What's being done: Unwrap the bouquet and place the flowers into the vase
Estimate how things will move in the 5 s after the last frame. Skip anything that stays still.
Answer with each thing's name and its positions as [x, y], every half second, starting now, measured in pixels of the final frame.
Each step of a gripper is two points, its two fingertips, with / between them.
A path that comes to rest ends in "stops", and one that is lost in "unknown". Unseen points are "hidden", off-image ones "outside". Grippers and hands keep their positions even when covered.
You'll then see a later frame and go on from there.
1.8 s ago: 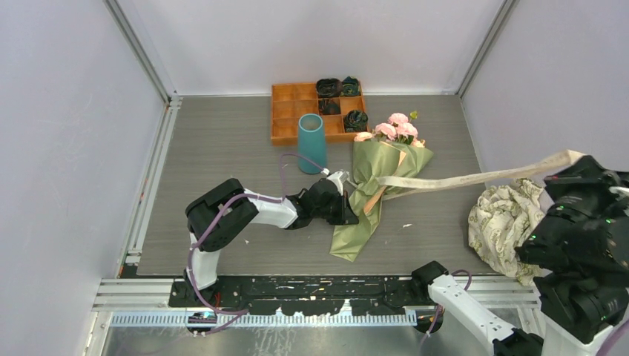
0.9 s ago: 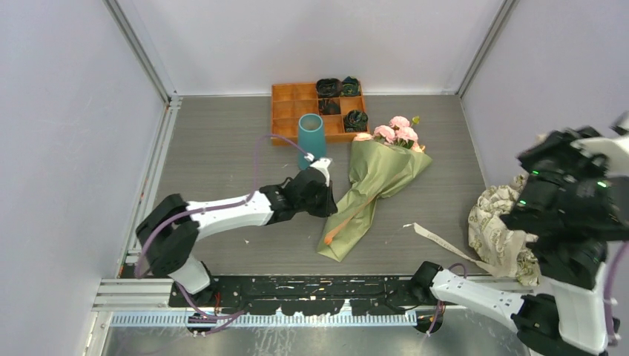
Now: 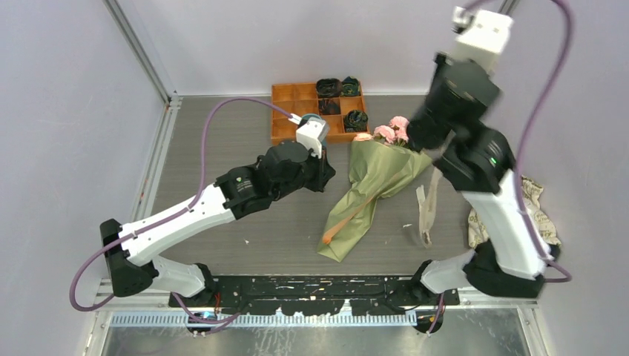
cream ribbon: [429, 202] [433, 199] [438, 197] stops
green and orange wrapping paper: [371, 193] [371, 193] [371, 193] [370, 193] [360, 195] [351, 196] [346, 197] [344, 198] [353, 205] [367, 214] [366, 224]
pink rose stem: [370, 173] [370, 173] [370, 173] [370, 173] [370, 173] [370, 173] hidden hidden [367, 180] [366, 184] [358, 189]
peach rose stem with bud: [358, 181] [358, 181] [358, 181] [358, 181] [358, 181] [358, 181] hidden [357, 183] [356, 185] [356, 190] [350, 195]
pink rose stem with green bud: [379, 169] [379, 169] [379, 169] [379, 169] [379, 169] [379, 169] [379, 169] [379, 169] [378, 172] [377, 179] [371, 187]
pale pink rose stem: [380, 180] [380, 180] [380, 180] [380, 180] hidden hidden hidden hidden [372, 197] [371, 199] [364, 205]
peach rose stem: [384, 184] [384, 184] [384, 184] [384, 184] hidden hidden hidden hidden [378, 194] [380, 198] [372, 207]
robot's left gripper: [333, 170]/[334, 171] [327, 177]/[328, 177] [339, 192]/[346, 196] [349, 205]/[361, 215] [338, 202]/[339, 202] [306, 201]/[306, 202] [292, 205]/[293, 205] [291, 208]/[292, 208] [287, 220]/[288, 220] [294, 227]/[295, 227] [290, 226]/[291, 226]
robot's right gripper: [475, 70]/[475, 71] [507, 113]/[507, 113] [462, 121]/[477, 140] [448, 123]/[460, 143] [418, 142]/[431, 159] [372, 168]/[388, 181] [342, 158]/[361, 167] [352, 167]/[352, 167] [411, 167]/[411, 167] [450, 215]/[452, 217] [445, 180]/[455, 192]

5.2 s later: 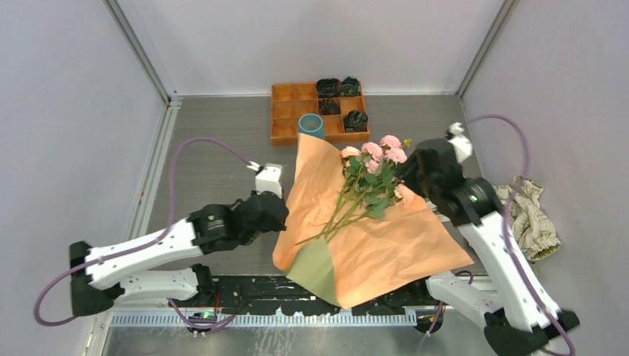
green and orange wrapping paper: [362, 228] [351, 228] [350, 228] [347, 229] [343, 230] stops
peach rose stem with bud: [343, 197] [342, 202] [342, 202] [342, 202] [341, 202] [338, 200] [336, 195] [342, 187] stops
robot's left gripper: [285, 209]/[287, 210] [286, 210]/[289, 211] [314, 231]/[315, 232] [295, 278]/[296, 279] [281, 297]/[282, 297] [282, 289]/[283, 290] [289, 232]/[294, 235] [292, 215]/[301, 220] [313, 208]/[326, 216] [346, 206]/[355, 213] [352, 201]/[355, 203]
robot's right gripper: [398, 169]/[410, 178] [374, 200]/[384, 206] [372, 202]/[383, 208] [361, 193]/[371, 198] [348, 177]/[356, 181] [349, 182]/[353, 183] [349, 179]/[351, 179] [360, 161]/[363, 162] [368, 160]/[371, 160] [363, 162]/[366, 163] [360, 164]/[363, 165]

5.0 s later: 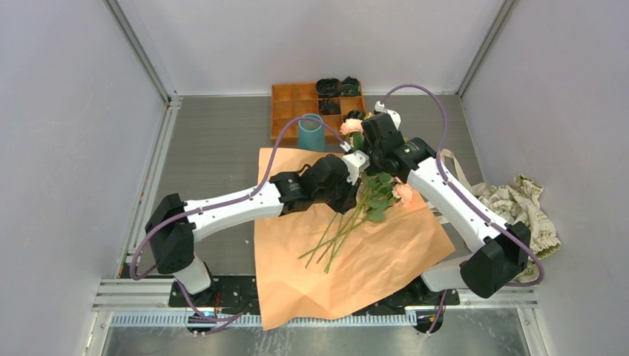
pink rose stem: [354, 197] [354, 197] [354, 197] [354, 197] [354, 197] [335, 193] [329, 200] [326, 252] [320, 264] stops
peach rose stem with bud: [345, 186] [344, 190] [344, 190] [345, 190] [345, 192] [345, 204] stops
robot's left gripper: [352, 200]/[355, 203] [345, 190]/[353, 197] [346, 197]/[354, 203] [351, 202]/[353, 204] [353, 201]/[354, 202] [348, 179]/[349, 180] [344, 186]/[344, 187] [345, 183]/[346, 183] [356, 190]/[358, 193] [320, 236]/[330, 242] [316, 250]/[329, 259]
robot's right gripper: [360, 164]/[363, 164] [359, 166]/[362, 166] [358, 167]/[361, 167] [361, 167]/[364, 168] [360, 166]/[371, 168] [359, 165]/[385, 170] [357, 176]/[383, 181] [355, 177]/[380, 182] [371, 180]/[399, 187] [398, 178]/[430, 191] [396, 181]/[427, 194]

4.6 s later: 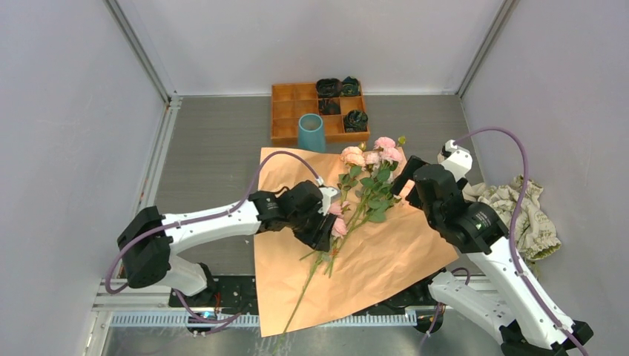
pink rose stem: [319, 262] [319, 262] [318, 259] [318, 180] [302, 70] [289, 26] [293, 51] [286, 50] [284, 62] [293, 77] [304, 82]
robot's left gripper: [317, 241]/[328, 249] [316, 253]/[328, 261] [323, 256]/[325, 258] [328, 192]/[331, 194] [297, 48]/[302, 49] [287, 12]/[292, 12] [294, 42]/[298, 42] [283, 28]/[287, 29] [287, 63]/[291, 63] [299, 91]/[311, 92] [292, 117]/[317, 120]
robot's right gripper: [397, 179]/[428, 193] [397, 181]/[427, 194] [396, 183]/[426, 196] [398, 183]/[428, 197] [397, 183]/[427, 196] [394, 182]/[424, 195] [392, 182]/[421, 195] [392, 182]/[422, 195] [390, 183]/[419, 195] [356, 202]/[380, 209] [341, 195]/[363, 201]

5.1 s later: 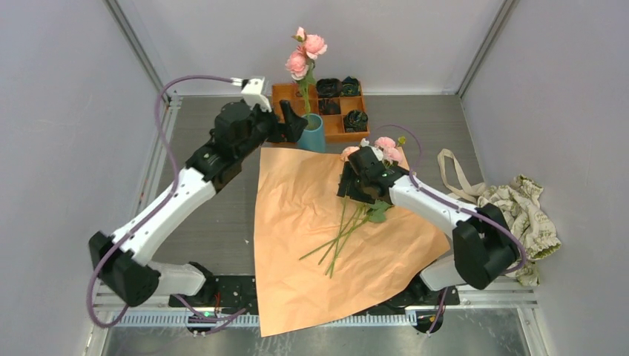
peach rose stem with bud: [346, 205] [345, 204] [349, 179] [354, 116] [346, 62] [336, 47] [326, 62] [321, 77] [321, 83] stops
robot's left gripper: [281, 118]/[306, 120] [252, 134]/[277, 137] [246, 150]/[271, 152] [244, 152]/[268, 154] [241, 154]/[266, 155] [236, 160]/[261, 161] [235, 164]/[259, 165] [238, 167]/[263, 168] [243, 170]/[267, 171] [277, 177]/[301, 185] [336, 189]/[358, 200]
robot's right gripper: [340, 194]/[358, 198] [341, 197]/[347, 199] [347, 190]/[347, 190] [362, 105]/[362, 106] [341, 57]/[342, 57] [337, 29]/[338, 29] [324, 72]/[325, 72] [310, 104]/[324, 102] [319, 105]/[349, 104] [371, 108]/[405, 116] [418, 133]/[448, 144]

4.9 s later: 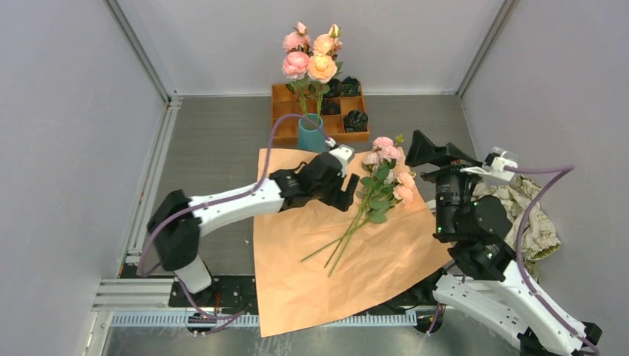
pink rose stem with green bud: [366, 198] [366, 198] [366, 198] [366, 197] [364, 193] [356, 166] [333, 117] [314, 79] [306, 48] [297, 46] [293, 68]
pale pink rose stem: [360, 209] [360, 209] [360, 209] [360, 209] [360, 209] [361, 203] [353, 197] [347, 208] stops
peach rose stem: [364, 214] [364, 214] [364, 214] [364, 214] [363, 214] [361, 210] [347, 210] [338, 225] stops
robot's left gripper: [330, 189]/[351, 201] [360, 180]/[381, 191] [358, 187]/[371, 194] [364, 187]/[372, 191] [366, 189]/[367, 190] [357, 164]/[359, 164] [331, 119]/[333, 120] [311, 104]/[314, 105] [301, 37]/[303, 38] [292, 32]/[294, 32] [300, 89]/[303, 90]
robot's right gripper: [414, 130]/[445, 141] [421, 143]/[451, 154] [423, 146]/[453, 157] [421, 147]/[451, 158] [420, 148]/[450, 159] [420, 148]/[449, 159] [413, 149]/[442, 159] [405, 149]/[435, 159] [401, 149]/[431, 158] [398, 149]/[429, 158] [394, 151]/[425, 159]

